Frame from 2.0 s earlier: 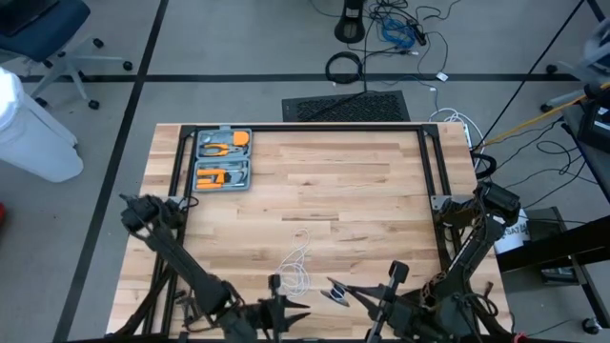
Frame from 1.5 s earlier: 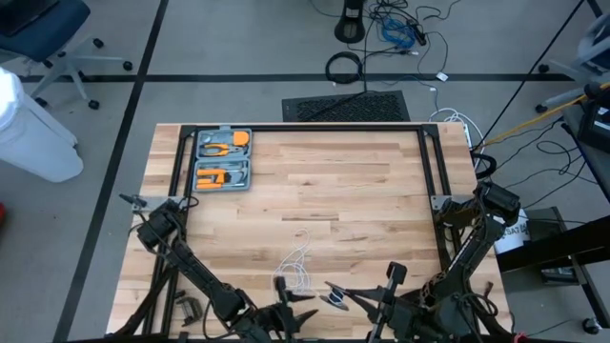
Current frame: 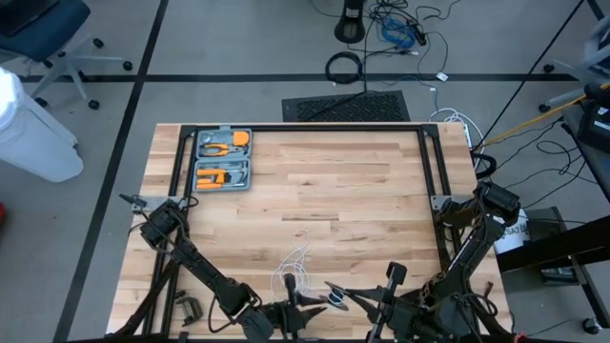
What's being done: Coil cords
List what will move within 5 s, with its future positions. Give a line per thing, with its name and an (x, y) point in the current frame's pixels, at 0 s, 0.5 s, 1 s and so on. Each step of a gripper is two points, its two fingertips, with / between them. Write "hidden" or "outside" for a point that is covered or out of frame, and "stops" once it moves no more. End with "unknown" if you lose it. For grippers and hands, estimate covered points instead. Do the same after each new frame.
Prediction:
gray cord winder spool: (336, 296) (335, 296) (334, 303) (328, 297) (318, 280) (313, 269) (316, 258) (318, 249) (319, 250) (320, 253) (322, 256)
robot's left gripper: (326, 303)/(326, 308) (322, 305)/(322, 305) (295, 284)/(295, 284) (274, 275)/(274, 275) (266, 271)/(266, 271) (282, 262)/(282, 262) (299, 279)/(299, 279) (312, 287)/(312, 287) (323, 287)/(323, 287) (327, 280)/(327, 280) (327, 285)/(327, 285)
robot's right gripper: (346, 291)/(346, 291) (346, 291)/(346, 291) (344, 297)/(344, 297) (339, 295)/(339, 295) (326, 275)/(326, 275) (321, 266)/(321, 266) (324, 253)/(324, 253) (328, 246)/(328, 246) (327, 245)/(327, 245) (327, 246)/(327, 246) (330, 251)/(330, 251)

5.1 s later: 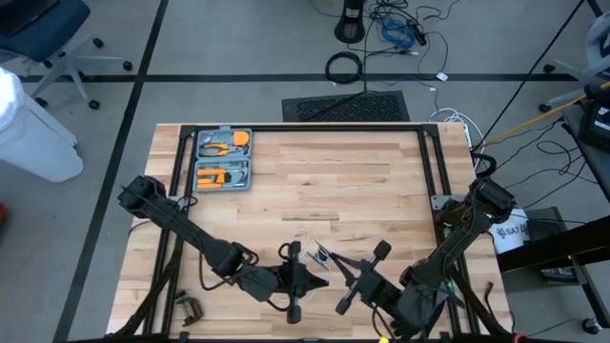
gray cord winder spool: (322, 256) (327, 269) (330, 272) (330, 274) (330, 276) stops
robot's left gripper: (328, 283)/(328, 283) (328, 281)/(328, 281) (325, 281)/(325, 281) (323, 293)/(323, 294) (320, 300)/(318, 309) (317, 304)/(318, 314) (323, 304)/(325, 321) (328, 309)/(329, 327) (329, 311)/(329, 323) (331, 312)/(331, 320) (330, 312)/(330, 312)
robot's right gripper: (331, 253)/(331, 253) (337, 264)/(337, 264) (340, 269)/(340, 269) (340, 270)/(340, 270) (342, 271)/(342, 271) (343, 273)/(343, 273) stops

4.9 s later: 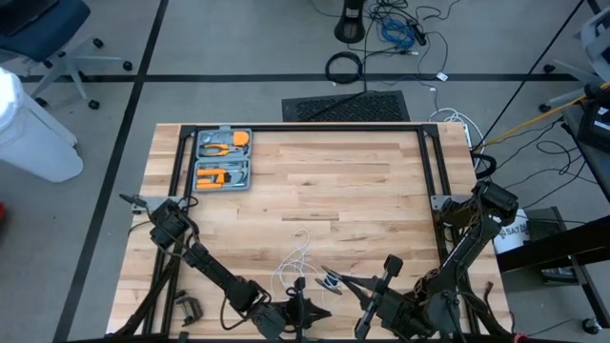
gray cord winder spool: (331, 280) (332, 283) (331, 284) (323, 282) (318, 274) (315, 264) (314, 258) (319, 269) (322, 272) (321, 274) (321, 280)
robot's left gripper: (331, 315)/(331, 315) (314, 283)/(314, 284) (280, 264)/(280, 264) (270, 243)/(270, 244) (274, 257)/(274, 257) (279, 270)/(279, 270) (292, 283)/(292, 283) (282, 287)/(282, 287) (274, 283)/(274, 283) (277, 274)/(277, 274) (266, 258)/(266, 258)
robot's right gripper: (341, 276)/(341, 276) (343, 279)/(343, 279) (342, 280)/(342, 280) (332, 281)/(332, 281) (324, 260)/(324, 260) (321, 253)/(321, 253) (322, 256)/(322, 256) (329, 265)/(329, 265) (333, 268)/(333, 268) (331, 270)/(331, 270) (331, 278)/(331, 278)

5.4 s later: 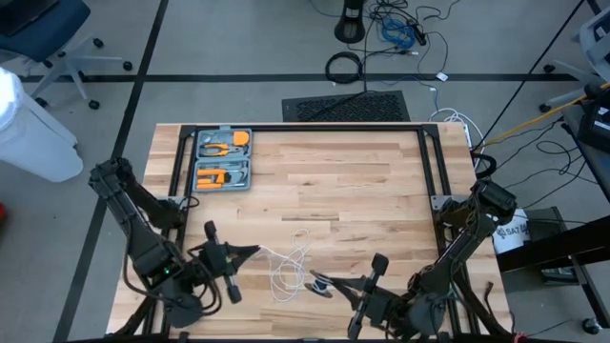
gray cord winder spool: (320, 285) (315, 266) (312, 259) (315, 251) (319, 255) (323, 264) (326, 271) (329, 275) (330, 278) (333, 283) (333, 283)
robot's left gripper: (260, 247)/(260, 247) (260, 265)/(260, 265) (283, 267)/(283, 267) (313, 284)/(313, 284) (325, 290)/(325, 290) (324, 282)/(324, 282) (320, 281)/(320, 282) (316, 289)/(316, 299) (322, 303)/(321, 313) (322, 280)/(325, 295) (326, 280)/(329, 295)
robot's right gripper: (330, 279)/(330, 279) (324, 262)/(324, 262) (322, 256)/(322, 256) (324, 248)/(324, 248) (327, 251)/(327, 251) (332, 261)/(332, 261) (337, 269)/(337, 269) (339, 272)/(339, 272) (340, 273)/(340, 273) (343, 279)/(343, 279) (343, 279)/(343, 279)

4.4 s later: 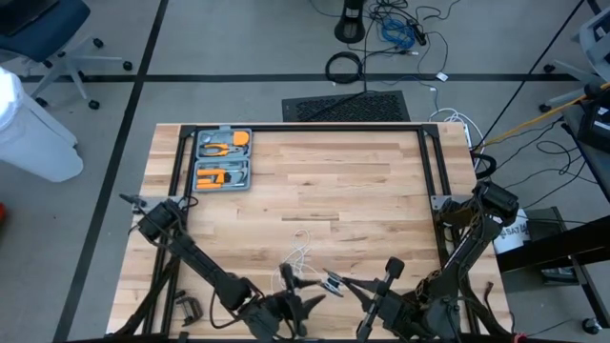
gray cord winder spool: (333, 283) (333, 283) (333, 283) (332, 284) (330, 286) (327, 283) (326, 286) (323, 282) (319, 275) (316, 266) (314, 257)
robot's left gripper: (322, 282)/(325, 296) (325, 283)/(327, 298) (329, 285)/(331, 295) (325, 280)/(325, 281) (300, 263)/(300, 263) (281, 262)/(281, 262) (275, 264)/(275, 264) (275, 261)/(275, 261) (282, 268)/(282, 268) (286, 273)/(287, 273) (308, 279)/(308, 279)
robot's right gripper: (343, 278)/(343, 278) (343, 279)/(343, 279) (343, 279)/(343, 279) (343, 279)/(343, 279) (341, 283)/(341, 283) (337, 278)/(337, 278) (336, 280)/(336, 280) (335, 282)/(335, 282) (327, 269)/(327, 269) (321, 261)/(321, 261) (319, 253)/(319, 253)

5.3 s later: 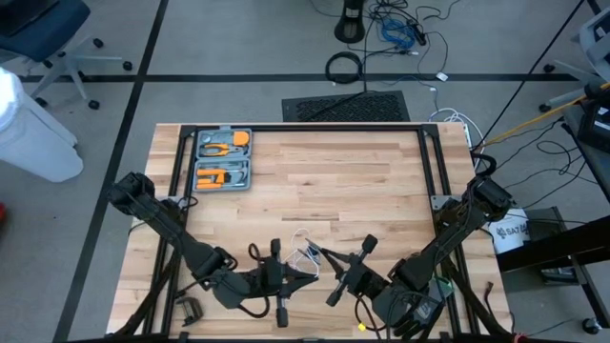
gray cord winder spool: (313, 252) (313, 252) (313, 252) (316, 263) (321, 273) (325, 281) (326, 284) stops
robot's left gripper: (318, 277)/(318, 277) (326, 275)/(326, 275) (325, 283)/(325, 283) (322, 282)/(322, 290) (313, 283)/(313, 292) (313, 289)/(313, 298) (312, 299)/(311, 308) (316, 302)/(316, 312) (320, 307)/(321, 317) (321, 312)/(320, 324) (328, 314)/(327, 330)
robot's right gripper: (321, 249)/(321, 249) (322, 249)/(322, 249) (321, 249)/(321, 249) (325, 260)/(325, 260) (332, 271)/(332, 271) (336, 277)/(336, 277) (336, 278)/(336, 278) stops

